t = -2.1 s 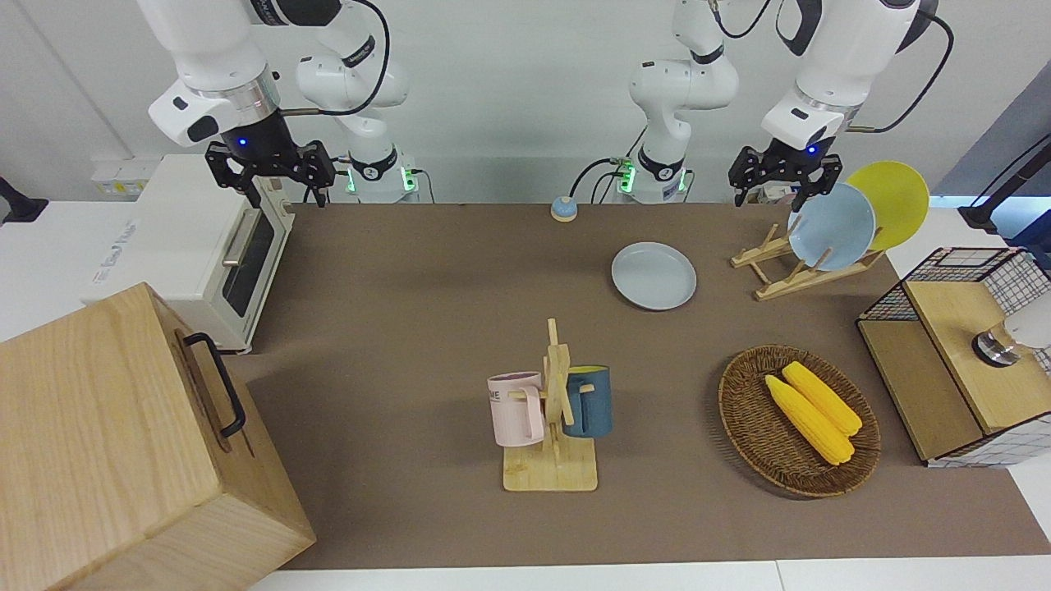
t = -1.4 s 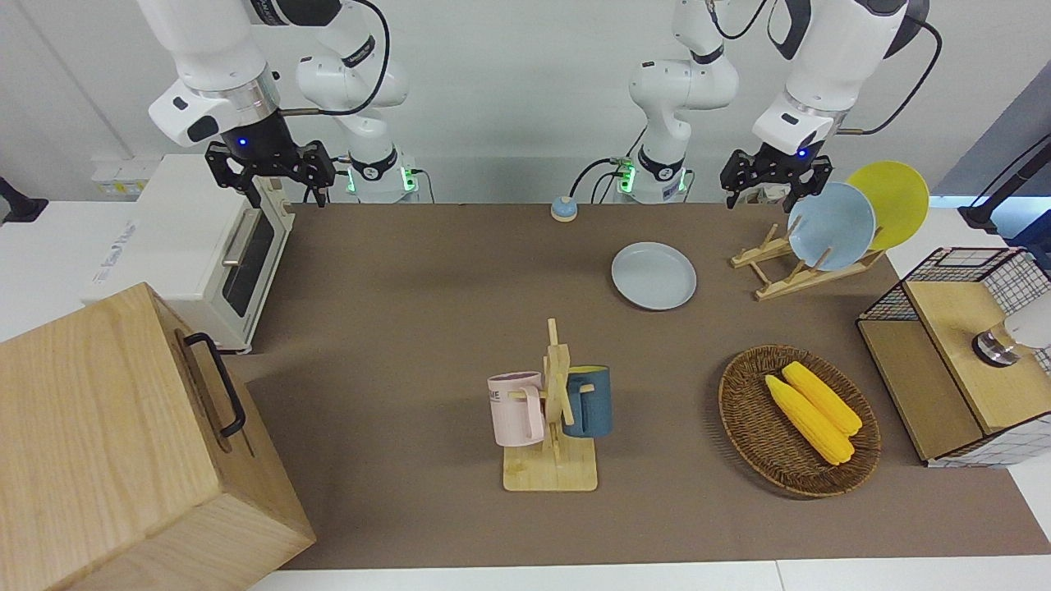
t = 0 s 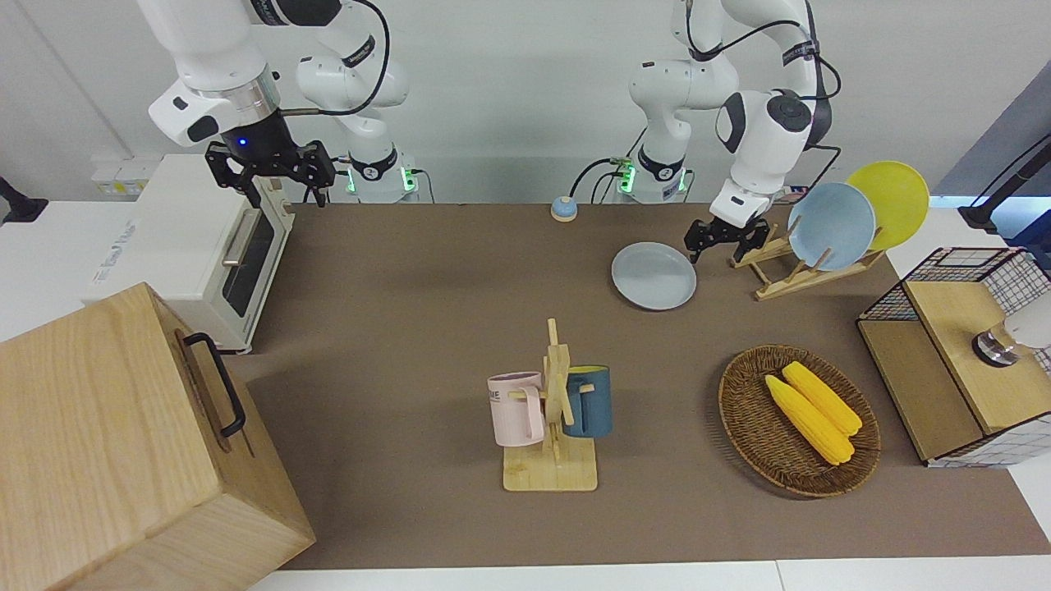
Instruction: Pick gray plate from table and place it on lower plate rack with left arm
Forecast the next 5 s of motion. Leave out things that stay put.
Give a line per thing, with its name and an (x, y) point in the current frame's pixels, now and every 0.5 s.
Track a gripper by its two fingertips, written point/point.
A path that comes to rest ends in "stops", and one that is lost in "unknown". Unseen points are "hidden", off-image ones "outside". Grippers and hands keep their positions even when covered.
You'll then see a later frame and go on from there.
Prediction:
gray plate: (654, 276) (654, 276) (654, 276) (654, 279) (647, 286) (647, 285) (648, 282) (654, 266) (665, 239) (679, 225) (695, 220)
right gripper: (693, 263)/(737, 263) (682, 285)/(723, 284) (681, 291)/(714, 291) (687, 294)/(702, 294) (681, 294)/(688, 292) (683, 289)/(689, 287) (685, 282)/(691, 280) (694, 263)/(700, 260) (708, 236)/(715, 233) (724, 220)/(730, 217) (739, 212)/(746, 210)

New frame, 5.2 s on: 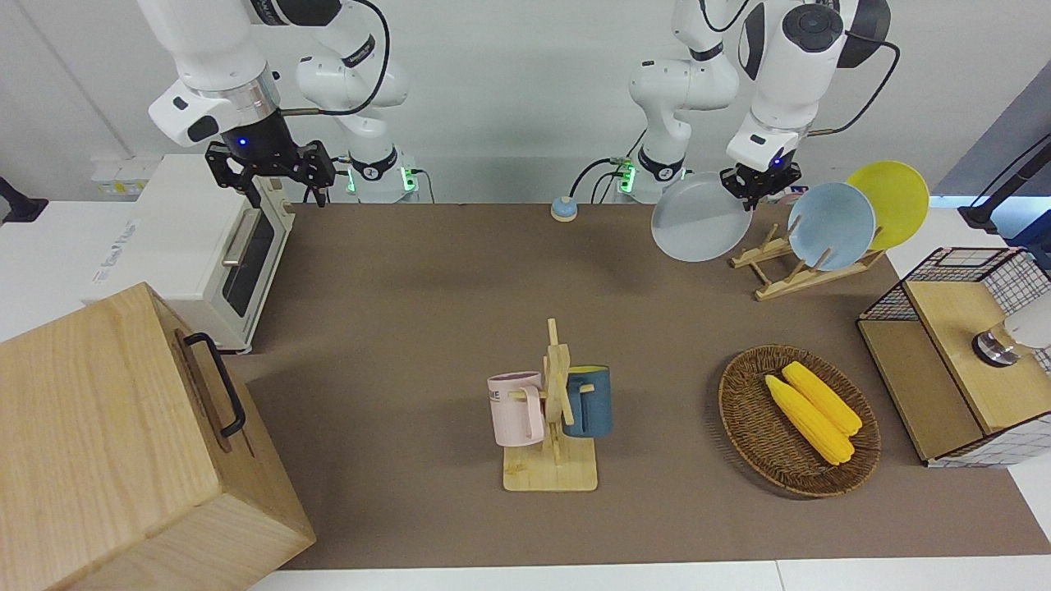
gray plate: (701, 218) (752, 206) (765, 206) (786, 210) (792, 219) (793, 229) (792, 245) stops
right gripper: (746, 209)/(752, 207) (795, 190)/(801, 188) (808, 186)/(815, 184) (824, 186)/(831, 184) (829, 193)/(836, 191) (829, 205)/(835, 201) (828, 223)/(834, 220) (828, 223)/(834, 220) (832, 222)/(839, 219) (830, 220)/(836, 217) (824, 221)/(830, 218)

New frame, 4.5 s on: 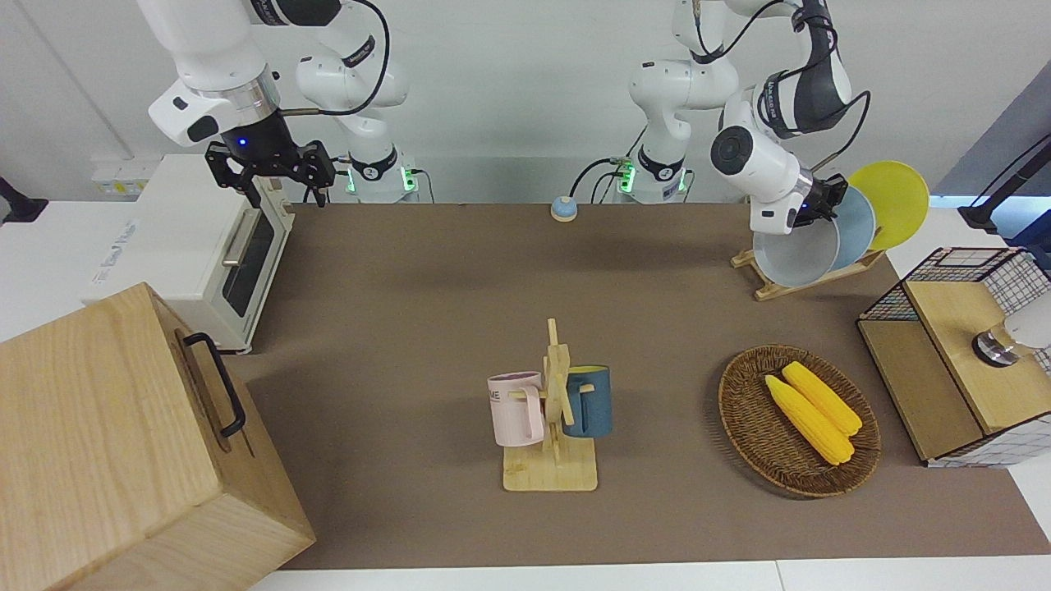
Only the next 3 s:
right gripper: (829, 220)/(836, 217) (823, 222)/(830, 218) (815, 227)/(834, 214) (807, 234)/(840, 209) (801, 238)/(846, 205) (797, 232)/(849, 200) (749, 214)/(804, 199)

